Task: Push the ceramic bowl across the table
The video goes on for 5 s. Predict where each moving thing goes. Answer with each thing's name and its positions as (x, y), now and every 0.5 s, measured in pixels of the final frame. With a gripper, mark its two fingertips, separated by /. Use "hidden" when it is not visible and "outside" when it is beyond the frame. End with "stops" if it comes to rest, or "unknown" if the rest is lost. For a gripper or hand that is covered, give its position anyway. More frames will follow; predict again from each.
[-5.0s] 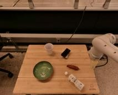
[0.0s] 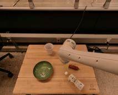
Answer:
green ceramic bowl: (43, 71) (43, 71) (43, 71) (43, 71) (43, 71) (43, 71) (43, 71) (43, 71) (43, 71) (40, 71) (35, 71)
robot's right gripper: (65, 70)/(60, 57) (62, 70)/(56, 58) (59, 70)/(54, 58) (56, 71)/(51, 59) (56, 71)/(50, 59) (57, 71)/(52, 60) (58, 71)/(54, 62) (57, 69)/(56, 66) (55, 69)/(55, 68) (50, 69)/(50, 69) (46, 71)/(46, 71)

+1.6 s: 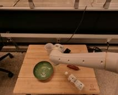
green ceramic bowl: (43, 71) (43, 71) (43, 71) (43, 71) (43, 71) (43, 71) (39, 71) (34, 71) (30, 71) (28, 71) (27, 71)
robot's right gripper: (56, 71)/(50, 59) (56, 71)/(50, 59) (57, 71)/(52, 60) (58, 71)/(55, 63) (57, 68)/(56, 66) (54, 69)/(54, 68) (50, 69)/(49, 69) (45, 72)/(45, 71) (42, 73)/(41, 72) (39, 74)/(37, 73) (39, 73)/(38, 73)

